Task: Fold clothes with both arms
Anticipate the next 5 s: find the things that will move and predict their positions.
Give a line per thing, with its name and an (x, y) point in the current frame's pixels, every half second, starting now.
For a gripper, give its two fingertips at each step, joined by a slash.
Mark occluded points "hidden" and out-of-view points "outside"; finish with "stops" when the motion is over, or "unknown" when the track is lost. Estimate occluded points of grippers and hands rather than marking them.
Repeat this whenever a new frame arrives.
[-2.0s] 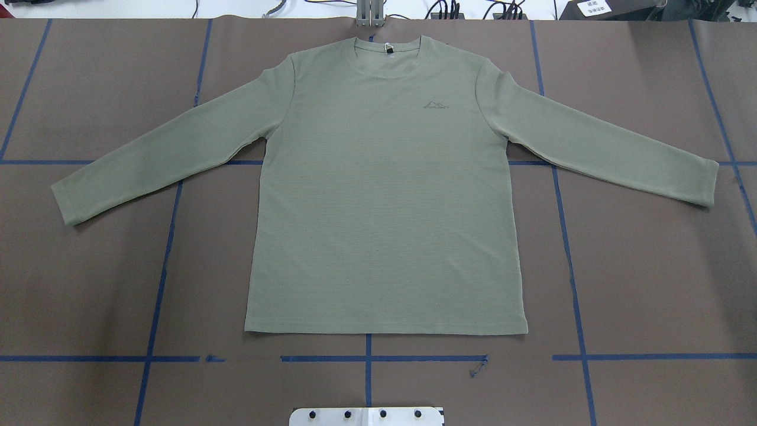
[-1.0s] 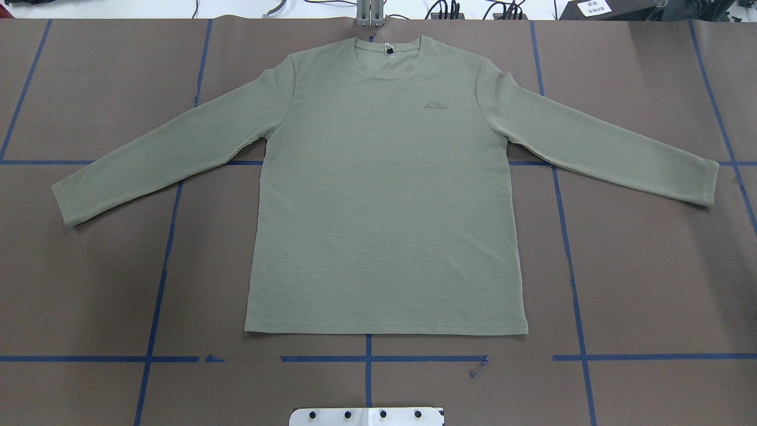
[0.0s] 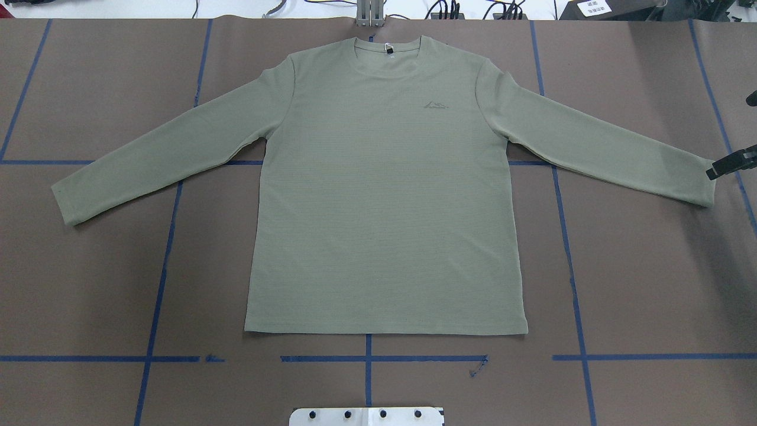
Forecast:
green long-sleeved shirt: (386, 186) (386, 186) (386, 186) (386, 186) (386, 186) (386, 186) (382, 186) (373, 187) (363, 188) (358, 189) (356, 191)
robot's right gripper: (712, 175)/(748, 165) (702, 183)/(737, 173) (701, 188)/(736, 179) (700, 192)/(734, 183) (699, 190)/(718, 185) (703, 186)/(704, 185) (665, 151)/(666, 151) (580, 103)/(582, 103) (457, 90)/(459, 89) (362, 96)/(364, 95) (325, 106)/(327, 105)

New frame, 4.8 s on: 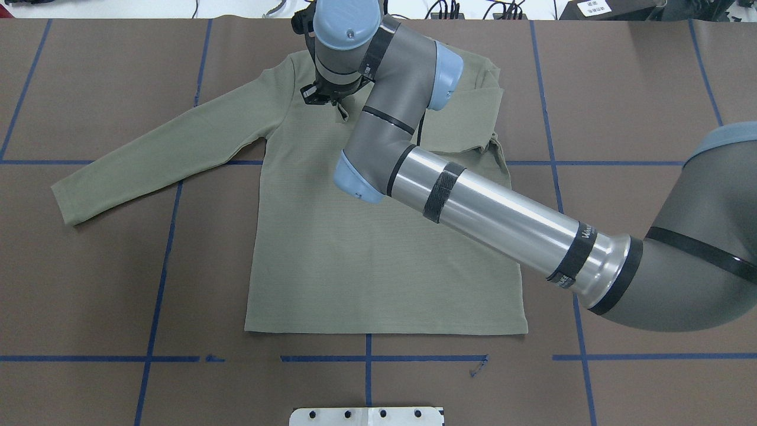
robot's left gripper: outside outside outside outside outside outside outside (5, 199)/(48, 186) (28, 207)/(71, 194) (34, 209)/(76, 197) (35, 212)/(78, 200)
robot's right gripper: (334, 101)/(336, 101) (309, 109)/(310, 109) (293, 118)/(295, 117) (268, 142)/(277, 140) (239, 149)/(282, 142) (305, 148)/(351, 142) (445, 125)/(491, 119) (548, 120)/(594, 108) (576, 126)/(622, 113) stops

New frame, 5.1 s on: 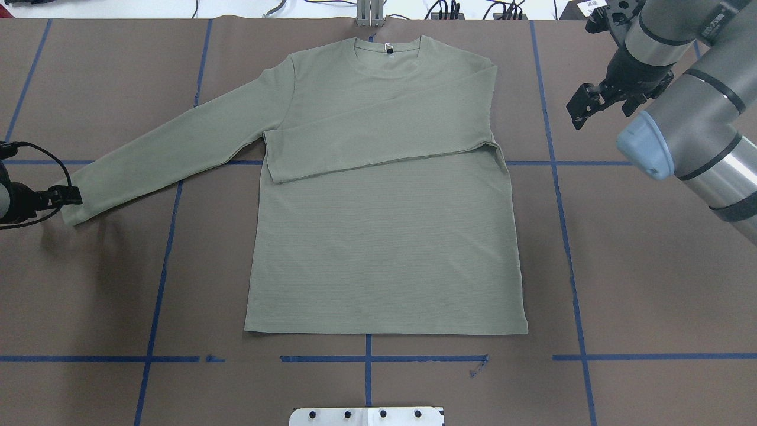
green long-sleeved shirt: (356, 191) (356, 191) (357, 191) (358, 191) (361, 191) (369, 191) (377, 191) (382, 192) stops
robot's left gripper: (36, 212)/(79, 201) (43, 212)/(82, 202) (62, 208)/(74, 204) (72, 203)/(74, 202) (112, 169)/(113, 168) (184, 103)/(186, 102) (305, 63)/(307, 63) (413, 113)/(415, 112) (437, 140)/(439, 140) (471, 165)/(493, 151) (446, 172)/(490, 150)
robot's right gripper: (576, 126)/(622, 113) (576, 125)/(622, 113) (574, 126)/(620, 114) (576, 127)/(621, 115) (605, 132)/(652, 121) (641, 131)/(689, 124) (669, 135)/(716, 128) stops

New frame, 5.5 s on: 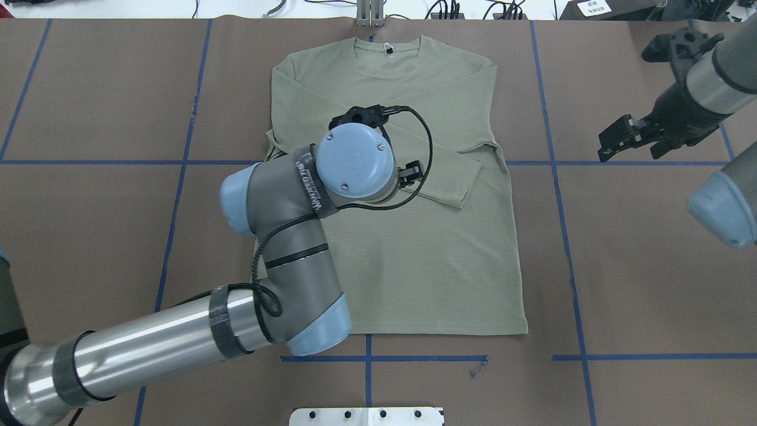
robot's left gripper: (366, 192)/(411, 179) (265, 215)/(314, 210) (231, 225)/(282, 222) (230, 225)/(280, 222) (231, 224)/(282, 221) (230, 225)/(281, 221) (229, 225)/(280, 221) (228, 225)/(279, 222) (230, 230)/(281, 226) (247, 298)/(296, 290) (231, 323)/(279, 315)
robot's right gripper: (605, 157)/(653, 154) (543, 219)/(590, 221) (509, 306)/(558, 308) (501, 328)/(548, 328) (500, 331)/(546, 330) (501, 332)/(544, 331) (504, 332)/(540, 331) (519, 332)/(521, 332) (513, 329)/(515, 329) (509, 323)/(510, 323) (508, 319)/(510, 319)

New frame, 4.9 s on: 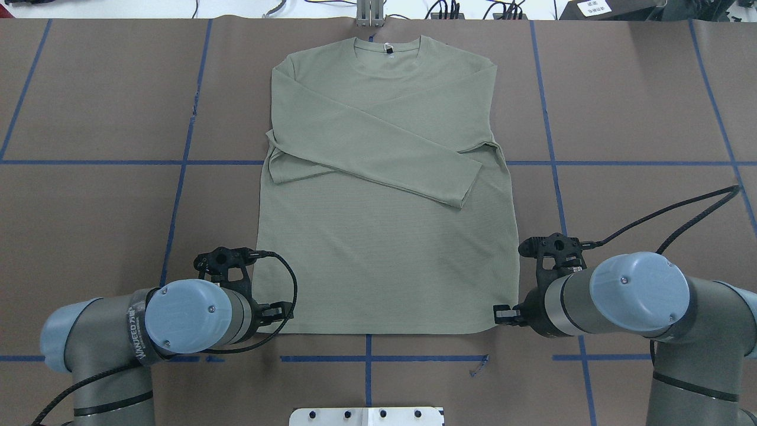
green long-sleeved shirt: (386, 194) (386, 194) (386, 194) (386, 194) (386, 194) (385, 195) (381, 202) (374, 241) (373, 248) (371, 219) (369, 185)
robot's left gripper: (232, 322)/(280, 314) (232, 326)/(278, 318) (237, 327)/(276, 320) (244, 327)/(271, 322) (258, 326)/(264, 325) (265, 329)/(266, 328) (242, 338)/(244, 338) (213, 378)/(215, 378) (215, 385)/(216, 384) (211, 293)/(212, 293) (206, 205)/(207, 205)
robot's right gripper: (508, 319)/(510, 319) (509, 315)/(510, 315) (510, 312)/(512, 312) (511, 309)/(512, 309) (511, 308)/(513, 308) (513, 305)/(514, 305) (526, 304)/(527, 304) (536, 365)/(538, 365) (534, 365)/(536, 365) (520, 258)/(521, 258) (488, 163)/(489, 163)

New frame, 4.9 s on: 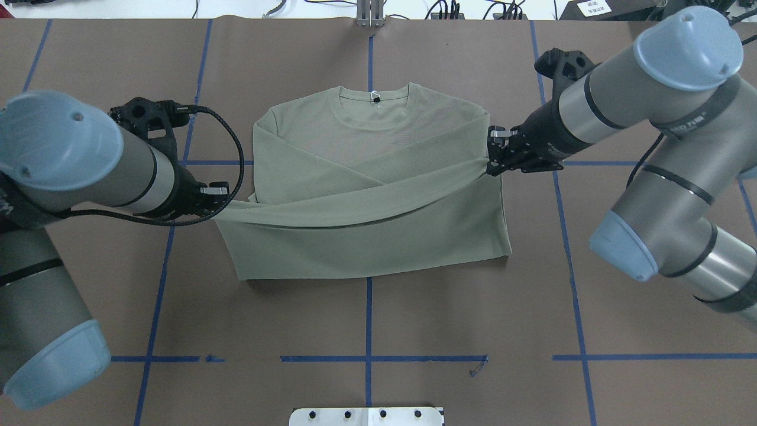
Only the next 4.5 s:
green long-sleeved shirt: (369, 187) (368, 176) (369, 169) stops
robot's left gripper: (207, 214)/(208, 213) (221, 163)/(222, 163) (229, 134)/(230, 134) (234, 120)/(235, 120) (239, 108)/(240, 108) (245, 105)/(246, 105) (238, 107)/(255, 102) (227, 106)/(268, 94) (233, 107)/(277, 95) (236, 111)/(280, 100)
robot's right gripper: (490, 173)/(491, 174) (478, 112)/(480, 113) (486, 103)/(487, 104) (483, 98)/(484, 98) (477, 88)/(478, 88) (473, 90)/(474, 91) (463, 88)/(486, 96) (458, 94)/(497, 106) (477, 162)/(516, 171) (483, 195)/(522, 202)

